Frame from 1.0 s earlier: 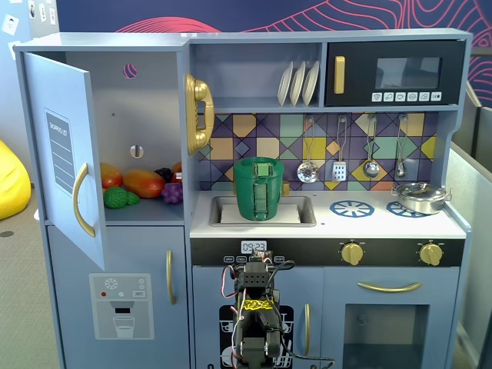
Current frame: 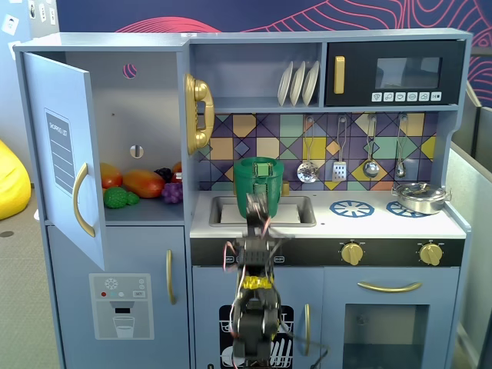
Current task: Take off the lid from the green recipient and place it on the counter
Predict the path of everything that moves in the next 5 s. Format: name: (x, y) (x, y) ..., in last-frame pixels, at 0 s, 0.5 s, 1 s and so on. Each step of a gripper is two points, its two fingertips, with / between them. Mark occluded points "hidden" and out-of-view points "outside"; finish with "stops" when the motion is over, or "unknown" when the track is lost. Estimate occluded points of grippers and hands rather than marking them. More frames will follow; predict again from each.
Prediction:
green round lid: (258, 167) (258, 167) (258, 167) (258, 166) (258, 166) (258, 165) (310, 153) (346, 169) (357, 196) (356, 207) (355, 210)
black robot gripper: (254, 234)/(263, 234) (254, 209)/(267, 209) (254, 184)/(272, 184) (254, 172)/(272, 172) (254, 169)/(270, 169) (254, 167)/(268, 167) (299, 156)/(312, 157) (332, 172)/(345, 174) (344, 197)/(357, 199) (344, 207)/(357, 209) (336, 206)/(351, 210)

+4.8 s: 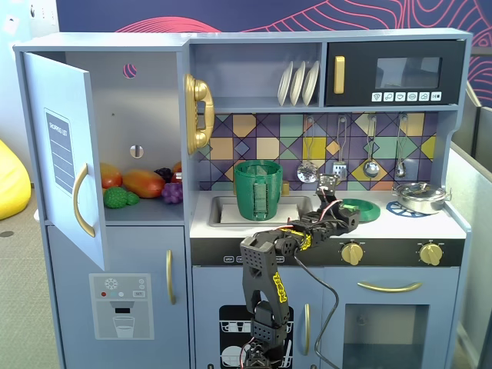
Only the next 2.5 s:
black robot gripper: (343, 210)/(357, 212) (325, 201)/(342, 206) (278, 264)/(287, 266) (259, 290)/(266, 290) (256, 296)/(262, 296) (256, 296)/(262, 296)

